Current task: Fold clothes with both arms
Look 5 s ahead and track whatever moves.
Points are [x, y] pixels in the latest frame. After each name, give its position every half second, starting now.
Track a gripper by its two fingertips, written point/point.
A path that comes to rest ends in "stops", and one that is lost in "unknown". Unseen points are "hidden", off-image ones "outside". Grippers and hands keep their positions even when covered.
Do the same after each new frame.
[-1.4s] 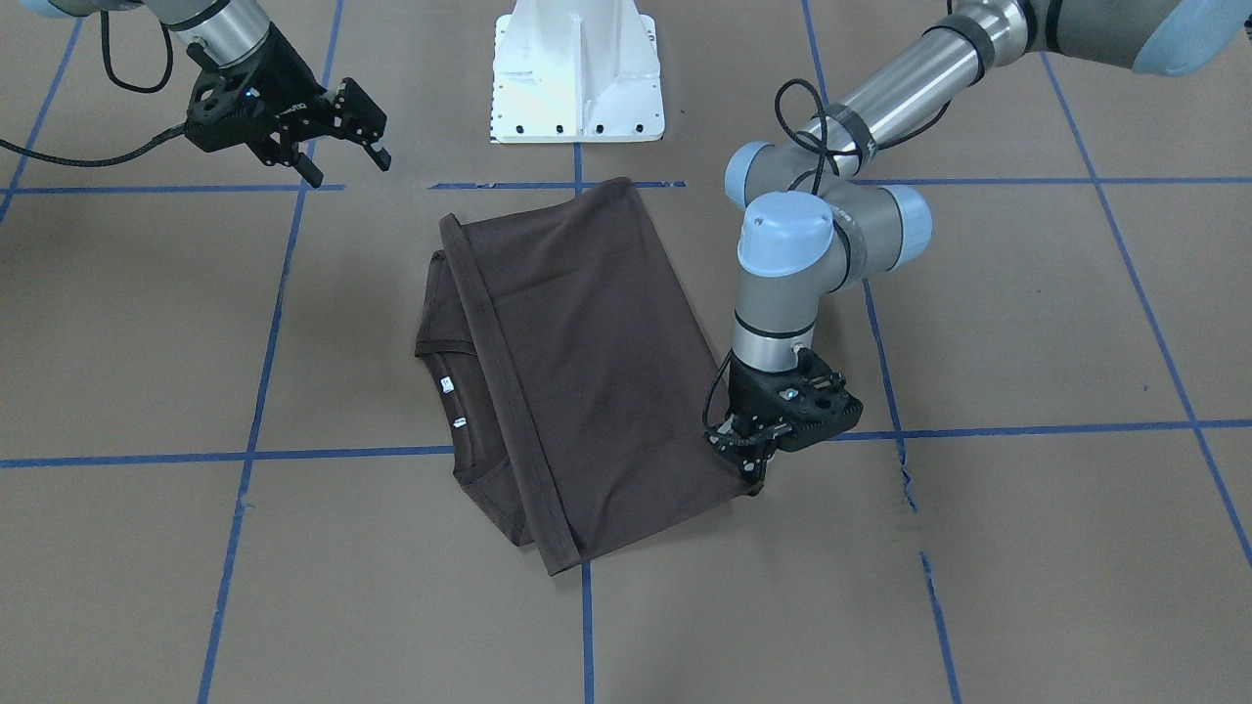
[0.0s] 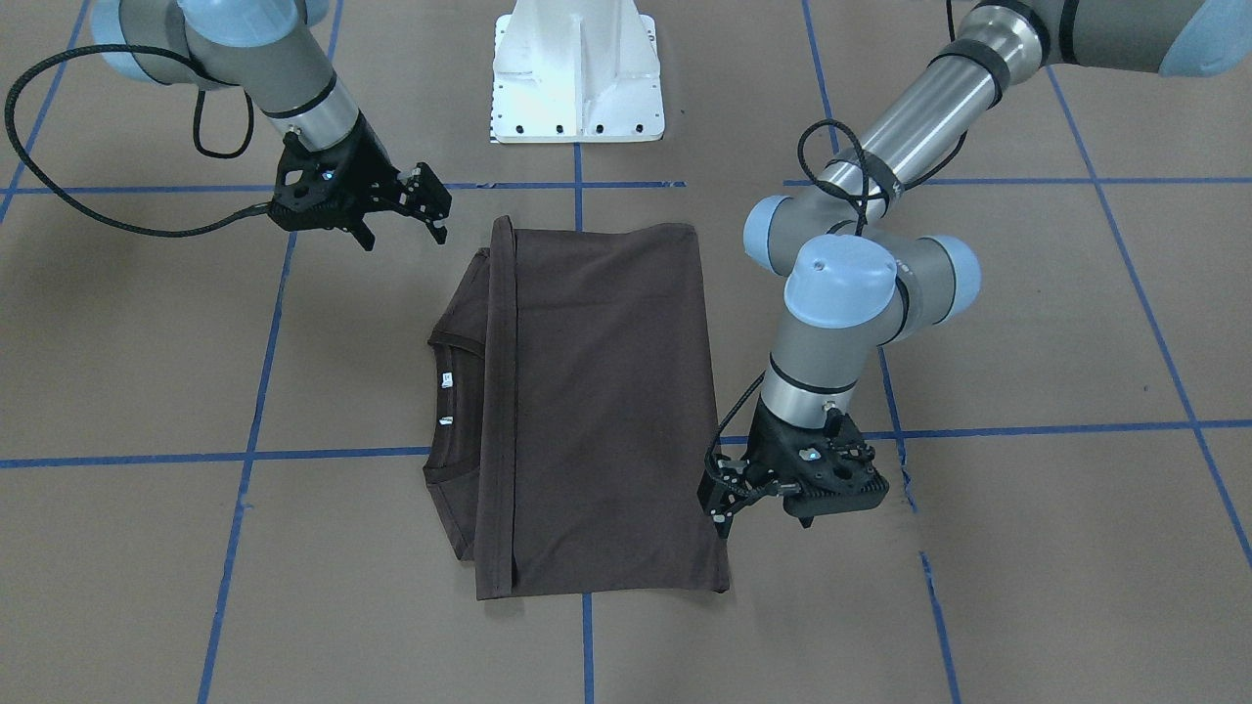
robot's left gripper: [797, 528]/[722, 537] [815, 425]/[740, 425] [810, 400]/[734, 399] stops
robot's right gripper: [441, 241]/[375, 247] [499, 288]/[431, 292] [530, 261]/[464, 262] [528, 242]/[464, 241] [517, 242]/[455, 240] [507, 245]/[444, 243] [491, 252]/[428, 248] [442, 249]/[376, 247] [440, 279]/[369, 278] [485, 357]/[414, 358] [492, 386]/[422, 387]

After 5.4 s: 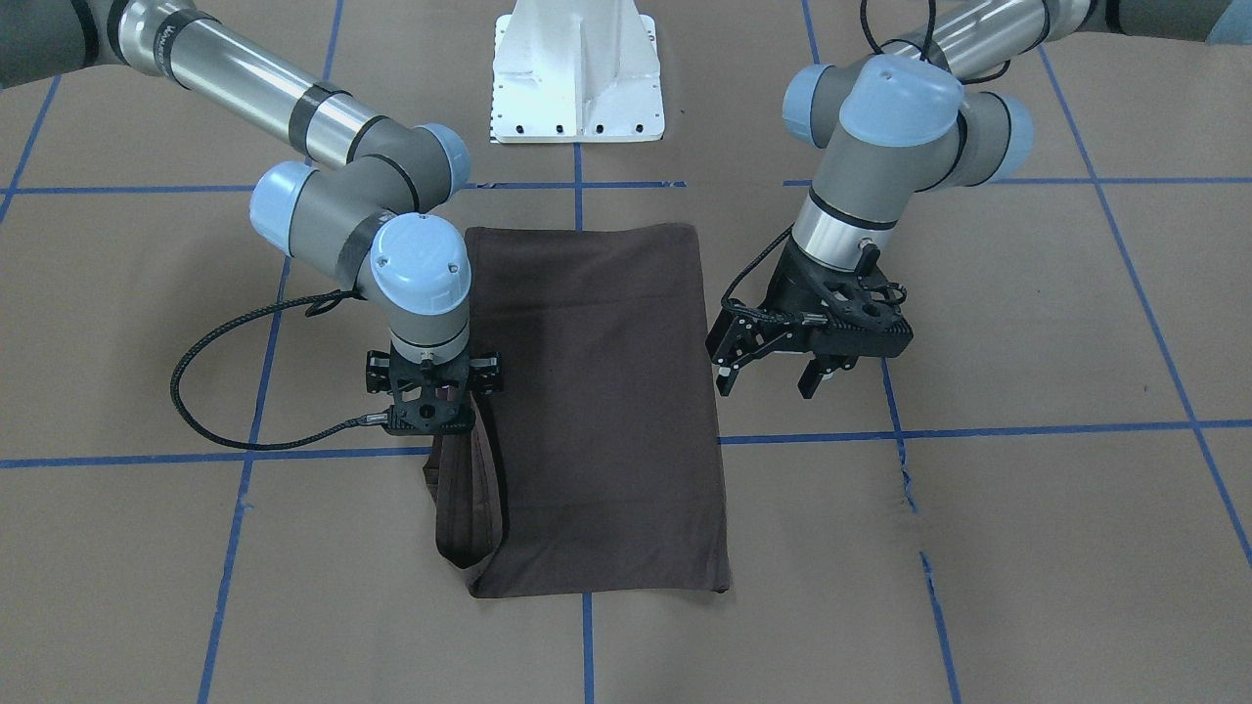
robot's left gripper: [800, 396]/[724, 393] [796, 394]/[720, 390] [770, 353]/[700, 350] [718, 248]/[664, 258] [699, 218]/[653, 236] [700, 222]/[656, 241] [703, 227]/[660, 245] [703, 231]/[663, 248] [689, 240]/[675, 247] stops
robot's right gripper: [475, 396]/[404, 397] [435, 412]/[362, 413] [457, 395]/[381, 400] [488, 300]/[414, 306] [509, 267]/[437, 273] [509, 266]/[437, 272] [509, 267]/[437, 273] [508, 268]/[436, 274] [508, 268]/[436, 274] [507, 268]/[435, 272] [531, 241]/[466, 230]

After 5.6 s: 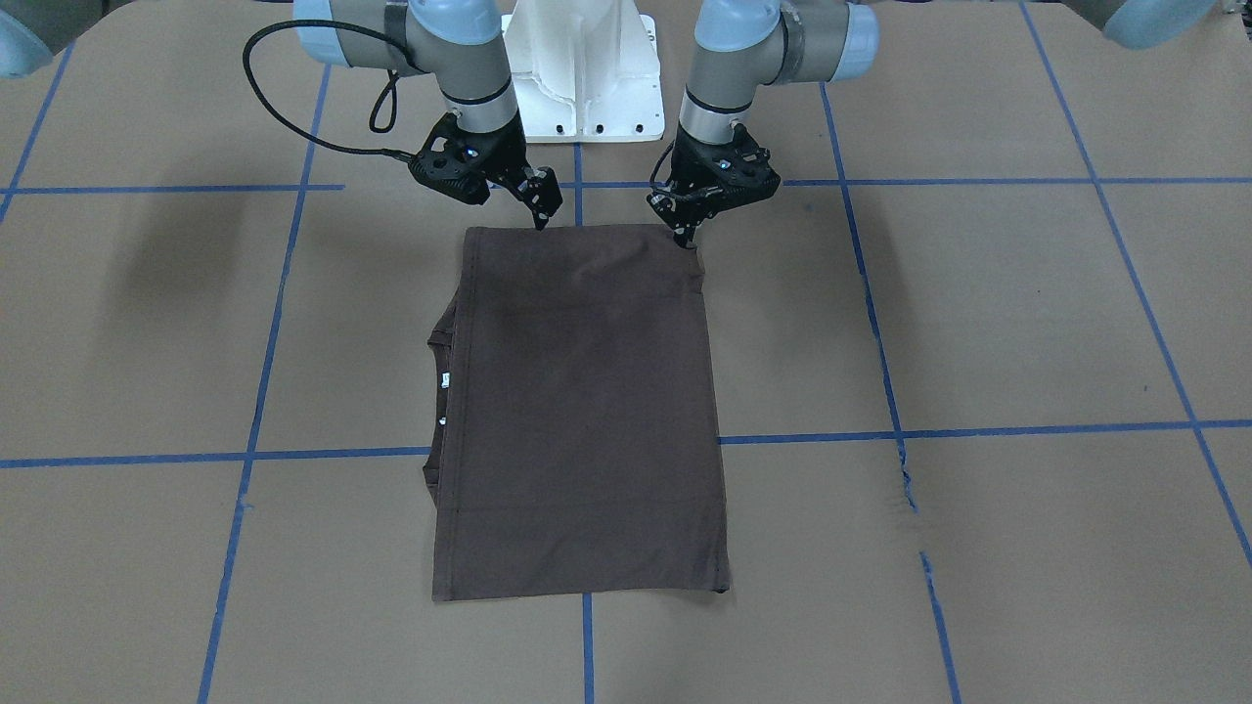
dark brown T-shirt: [579, 413] [579, 413] [579, 413] [579, 413] [579, 413] [577, 410] [575, 407] [578, 381] [590, 324] [598, 304] [603, 339]
robot's left gripper: [682, 244]/[680, 245] [683, 246]/[681, 246] [682, 245]/[680, 246] [683, 245]/[681, 246] [684, 247]/[683, 248] [686, 249]/[684, 250] [686, 248]/[684, 249] [676, 201]/[674, 201] [680, 108]/[678, 108] [675, 129]/[673, 129] [695, 245]/[693, 245]
robot's right gripper: [539, 226]/[486, 203] [525, 250]/[473, 224] [511, 269]/[459, 242] [503, 279]/[453, 252] [502, 279]/[459, 256] [498, 276]/[485, 269] [496, 273]/[494, 272] [497, 238]/[494, 237] [497, 190]/[495, 189] [502, 220]/[499, 220] [515, 310]/[512, 309]

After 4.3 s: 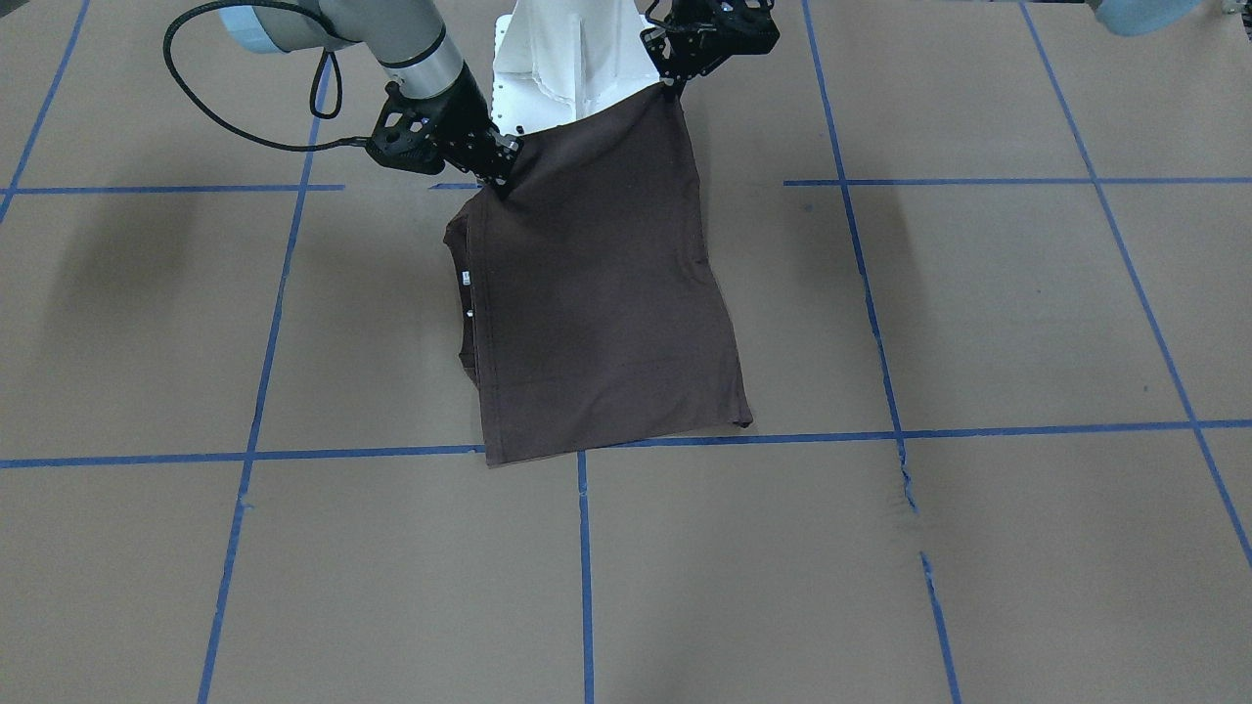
dark brown T-shirt: [597, 289] [601, 324] [605, 359] [605, 375] [603, 383] stops
robot's left gripper: [670, 102]/[668, 102] [689, 200]/[686, 200] [701, 289]/[699, 289] [732, 416]/[728, 417] [821, 503]/[766, 513] [859, 475]/[787, 483] [900, 448]/[826, 450] stops
robot's right gripper: [504, 195]/[502, 195] [506, 275]/[503, 275] [519, 345]/[516, 344] [523, 429]/[513, 424] [483, 512]/[431, 485] [521, 481]/[450, 453] [599, 416]/[526, 397] [610, 397]/[538, 388] [596, 403]/[526, 398] [581, 406]/[512, 404] [565, 415]/[496, 414]

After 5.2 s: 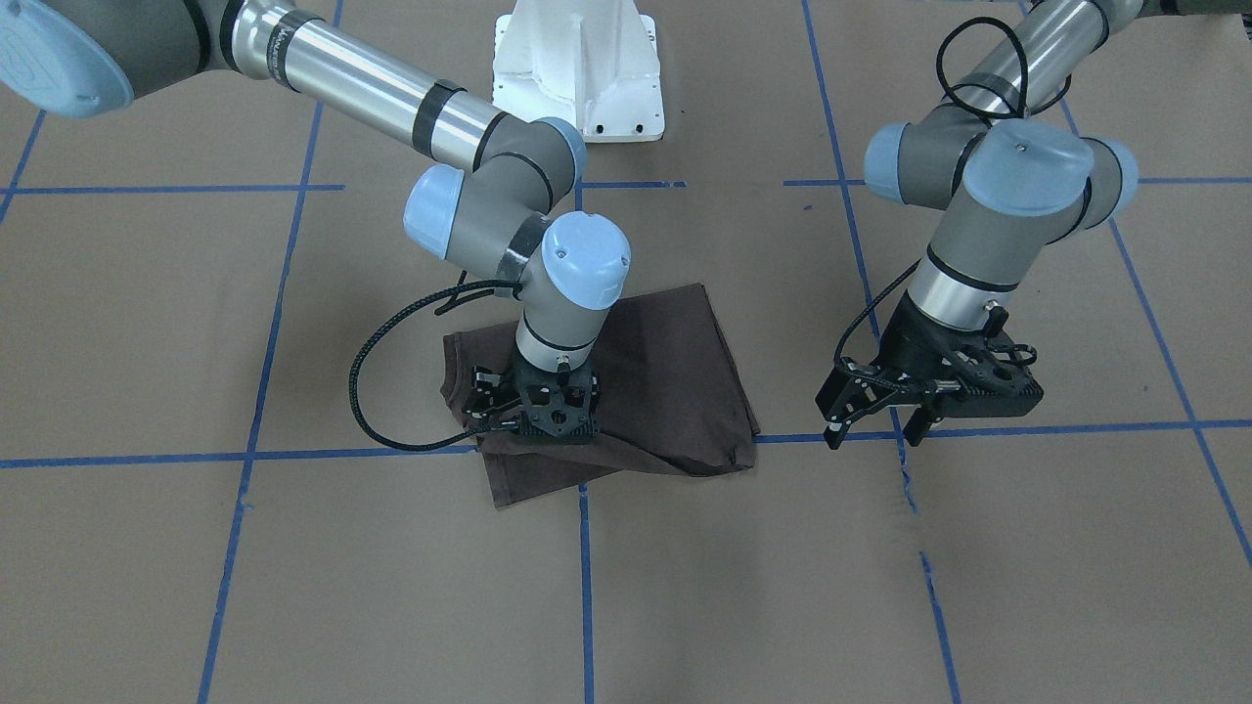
robot's left gripper: [906, 443]/[832, 445] [903, 442]/[829, 444] [932, 434]/[857, 433] outside/[1159, 392] outside outside outside outside outside stops
robot's right gripper: [555, 424]/[485, 423] [506, 467]/[431, 468] [405, 529]/[314, 537] [89, 518]/outside outside outside outside outside outside outside outside

